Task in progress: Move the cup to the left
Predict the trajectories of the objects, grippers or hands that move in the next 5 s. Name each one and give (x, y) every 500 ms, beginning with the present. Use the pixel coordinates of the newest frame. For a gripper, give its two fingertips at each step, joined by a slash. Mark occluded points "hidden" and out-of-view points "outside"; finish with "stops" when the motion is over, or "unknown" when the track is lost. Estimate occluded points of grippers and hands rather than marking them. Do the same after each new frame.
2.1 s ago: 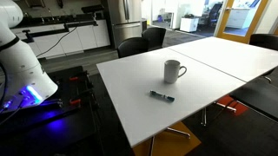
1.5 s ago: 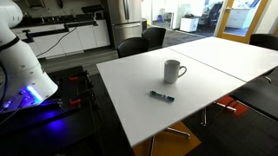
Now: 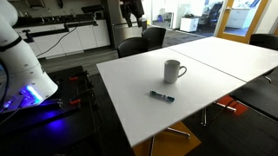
gripper: (141, 27)/(131, 27) (147, 38)/(138, 36) (153, 44)/(144, 42) (162, 47)/(152, 45) (167, 52)/(156, 49) (168, 56)/(157, 53) (168, 57)/(157, 53) (170, 60)/(159, 57) (173, 63)/(162, 59) (174, 64)/(164, 61) (171, 65)/(167, 63)

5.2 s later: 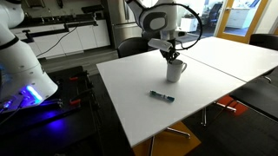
white mug: (175, 71) (175, 70) (173, 68) (170, 66) (167, 64) (162, 61) (156, 58) (151, 56) (148, 55) stops
gripper: (170, 64)/(169, 64) (171, 64)/(169, 64) (169, 63)/(168, 63) (166, 61)/(165, 61) (162, 59)/(161, 59) (157, 56)/(156, 56) (151, 54)/(150, 54) (146, 52)/(145, 52) (143, 51)/(142, 51) (144, 52)/(139, 52) (147, 46)/(136, 46)

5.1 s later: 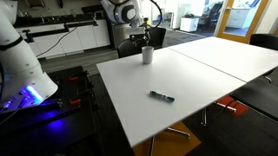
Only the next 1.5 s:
gripper: (146, 45)/(136, 46) (146, 38)/(136, 39) (148, 34)/(138, 35) (150, 34)/(139, 34)

